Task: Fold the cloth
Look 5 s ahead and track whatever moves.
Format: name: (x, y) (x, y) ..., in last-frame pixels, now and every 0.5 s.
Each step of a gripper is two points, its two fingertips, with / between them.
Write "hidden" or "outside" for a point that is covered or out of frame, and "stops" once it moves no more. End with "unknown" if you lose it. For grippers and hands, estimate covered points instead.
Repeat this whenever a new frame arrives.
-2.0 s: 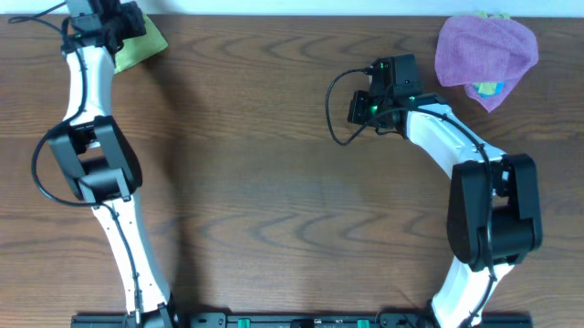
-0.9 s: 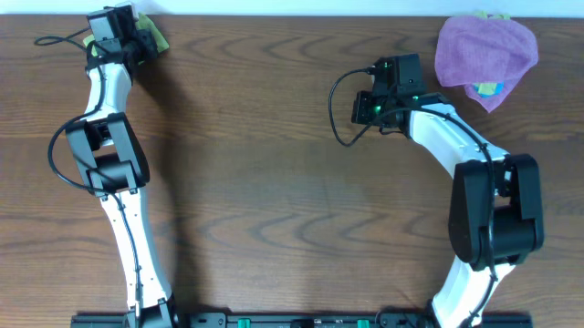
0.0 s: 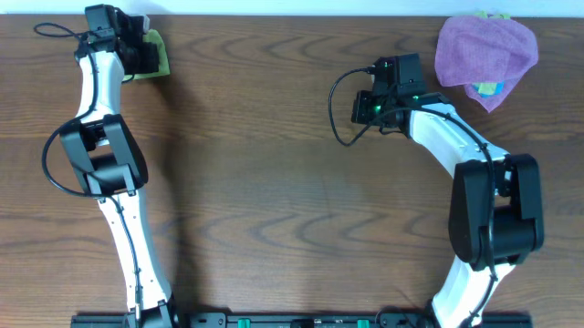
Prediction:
green cloth: (130, 57) (130, 56) (128, 59) (130, 62) (138, 65) (141, 66) (141, 66) (141, 66) hidden (141, 66) (141, 66)
robot's left gripper: (156, 61)/(156, 61) (154, 59)/(155, 59) (151, 67)/(152, 68) (155, 70)/(156, 70) (168, 70)/(168, 70) (161, 55)/(162, 55) (170, 48)/(171, 48) (198, 70)/(199, 70) (182, 71)/(183, 71) (170, 168)/(171, 168) (148, 182)/(199, 180)
robot's right gripper: (356, 109)/(356, 109) (356, 109)/(356, 109) (356, 106)/(356, 106) (363, 103)/(363, 103) (369, 102)/(369, 102) (374, 105)/(374, 105) (377, 106)/(377, 106) (410, 114)/(410, 114) (445, 118)/(445, 118) (471, 158)/(471, 158) (440, 177)/(501, 173)

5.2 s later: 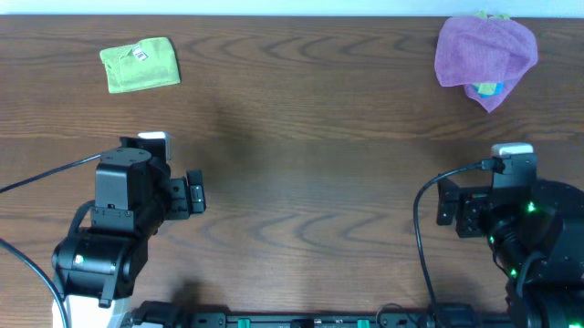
robot's left gripper: (149, 177)/(199, 175) (139, 180)/(191, 176) (99, 188)/(158, 179) (94, 200)/(147, 184) (115, 196)/(163, 182) stops
robot's right gripper: (440, 177)/(501, 173) (440, 177)/(501, 173) (440, 177)/(501, 173) (440, 177)/(501, 173) (440, 177)/(501, 173) (440, 177)/(501, 173) (440, 177)/(501, 173) (448, 184)/(512, 180) (407, 210)/(458, 195) (399, 212)/(447, 199) (415, 203)/(463, 205)

